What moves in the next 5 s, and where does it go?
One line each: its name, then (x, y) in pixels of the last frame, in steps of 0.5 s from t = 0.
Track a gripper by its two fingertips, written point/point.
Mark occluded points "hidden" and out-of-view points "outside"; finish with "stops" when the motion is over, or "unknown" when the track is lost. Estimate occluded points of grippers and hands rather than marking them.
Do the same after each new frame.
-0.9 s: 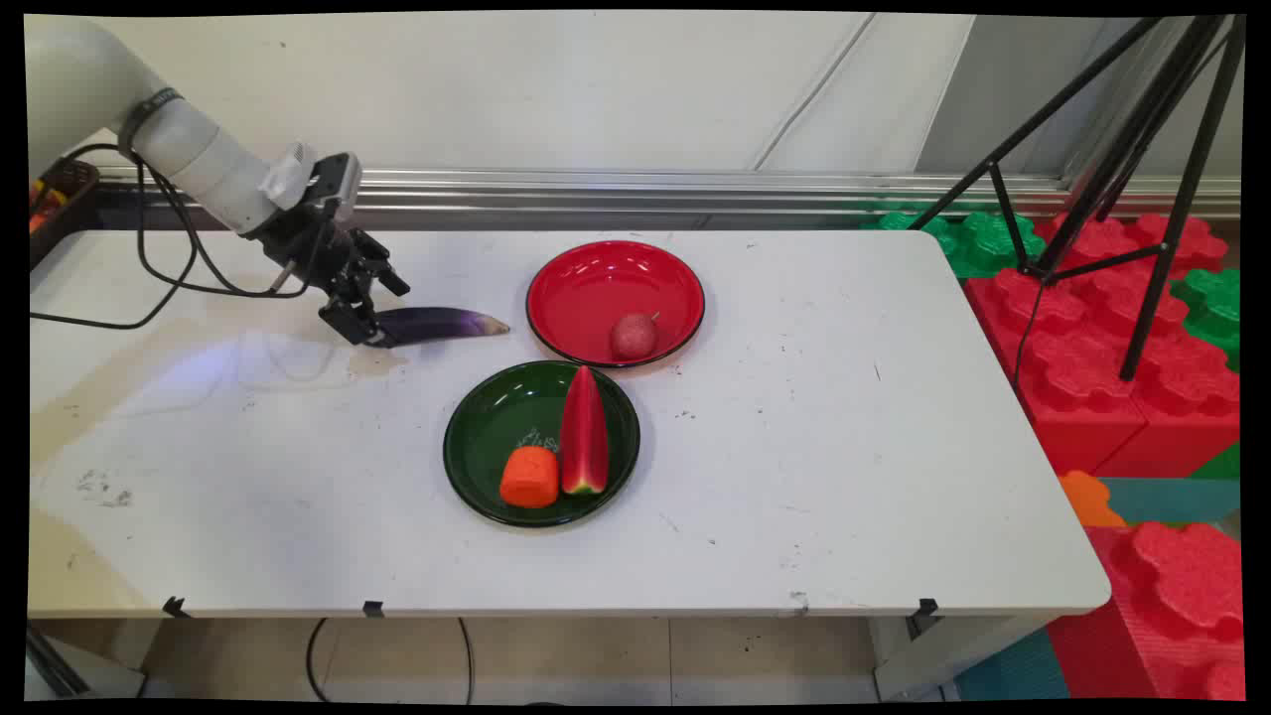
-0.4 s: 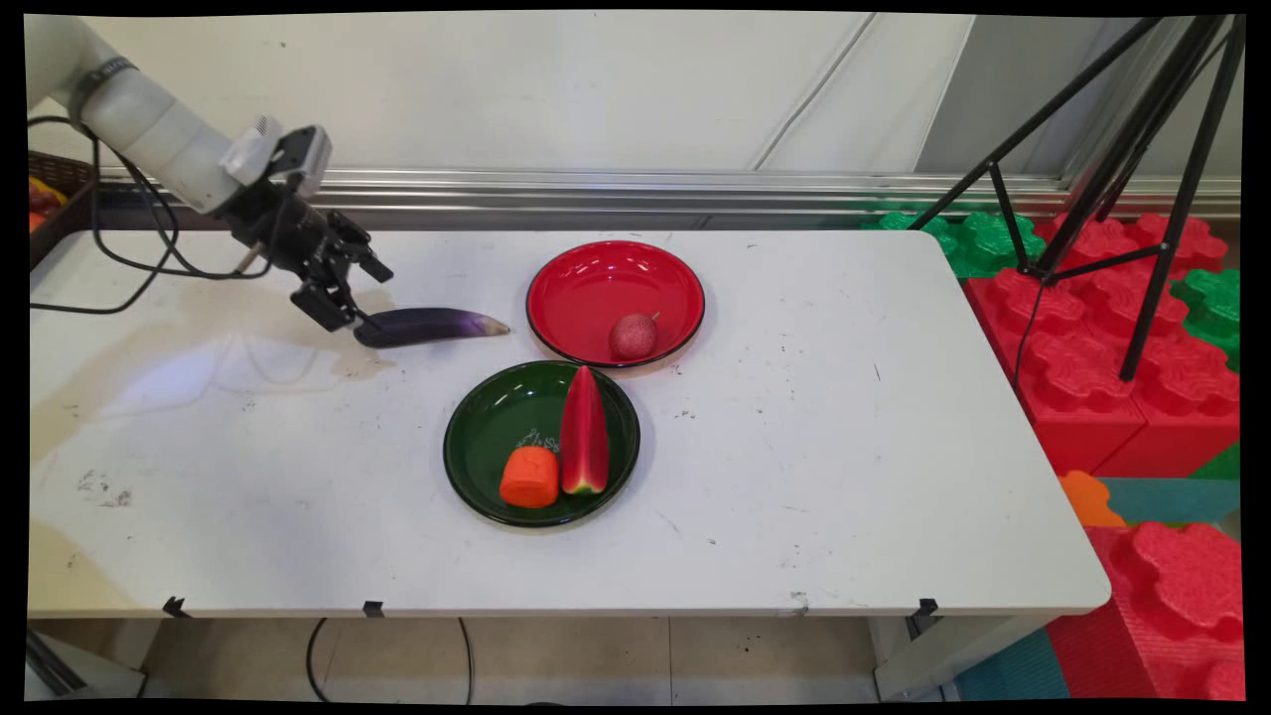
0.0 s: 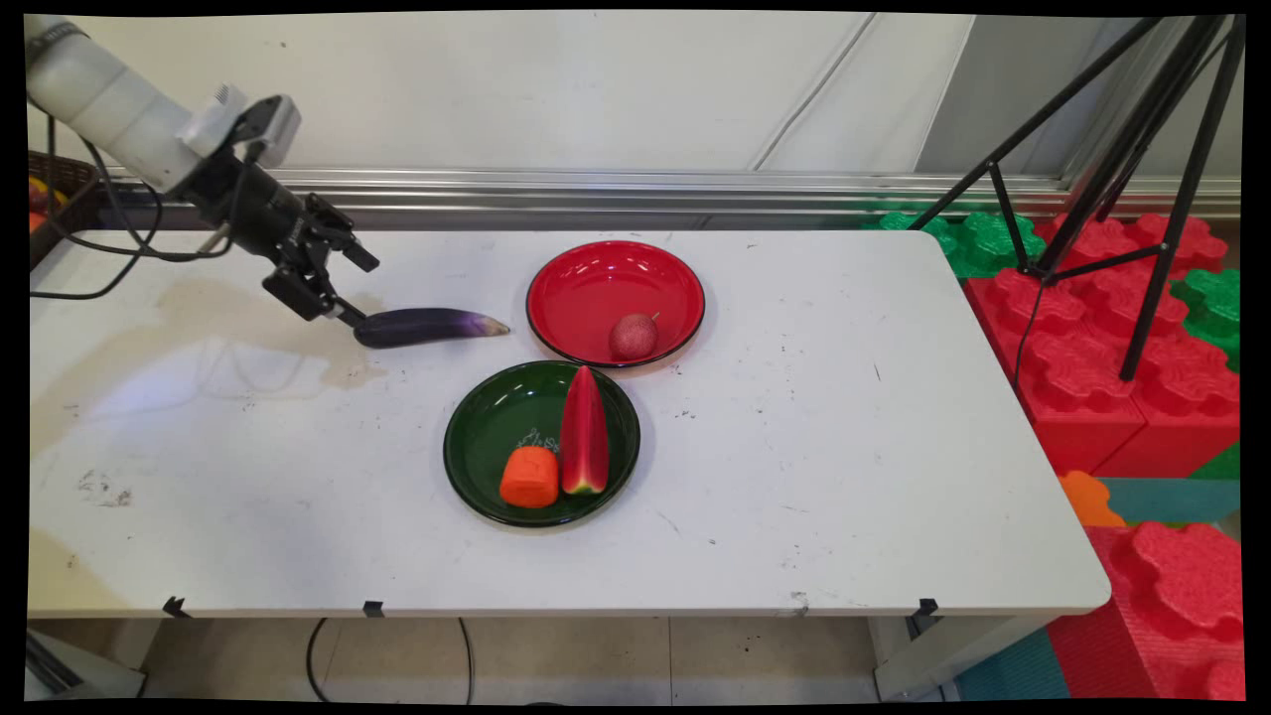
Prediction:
orange carrot piece: (530, 477) (530, 477) (530, 477) (530, 477) (530, 477) (530, 477) (530, 477) (531, 476) (531, 470) (517, 446) (488, 414)
black robot gripper: (359, 324)/(375, 266) (351, 334)/(373, 276) (369, 373)/(395, 310) (408, 429)/(435, 361) (445, 485)/(473, 411) (474, 492)/(497, 424) (503, 499)/(521, 437) (527, 502)/(539, 447) (531, 490)/(535, 446) (517, 466)/(523, 420) (490, 434)/(494, 389)

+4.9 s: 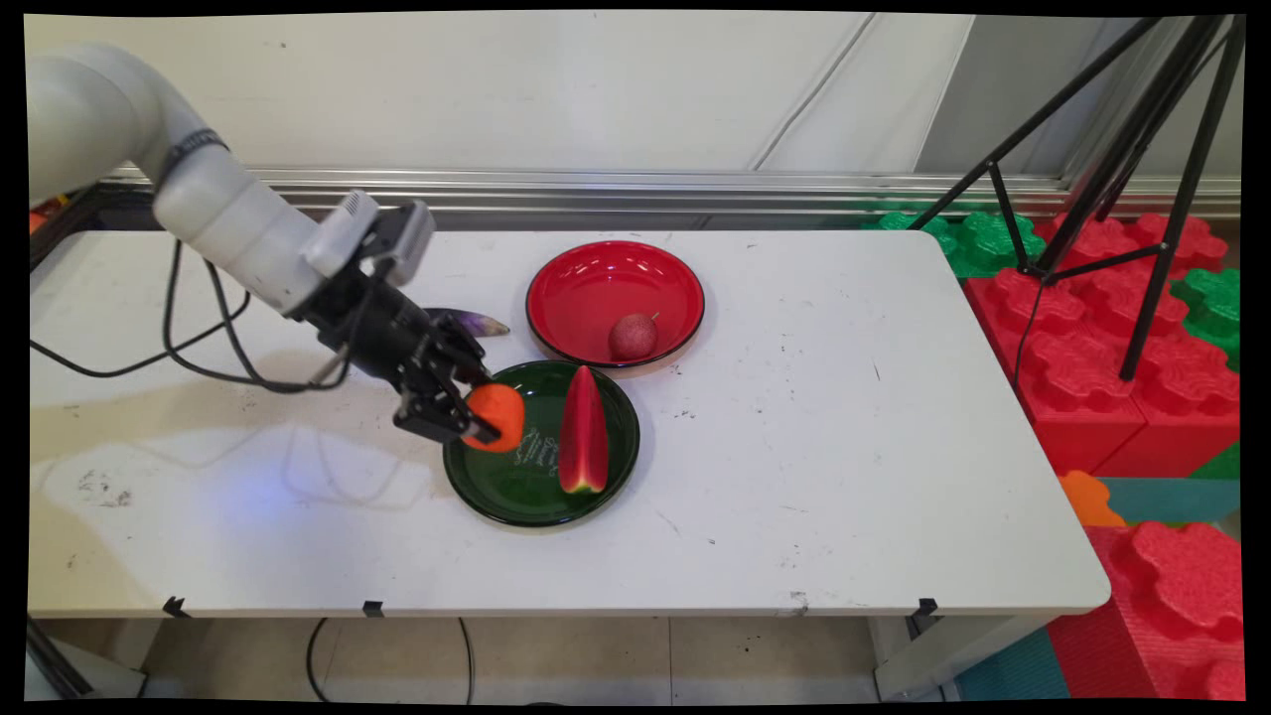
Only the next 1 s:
orange carrot piece: (493, 417) (458, 397) (423, 377)
black robot gripper: (495, 437)/(498, 391) (461, 415)/(465, 371) (427, 394)/(431, 352)

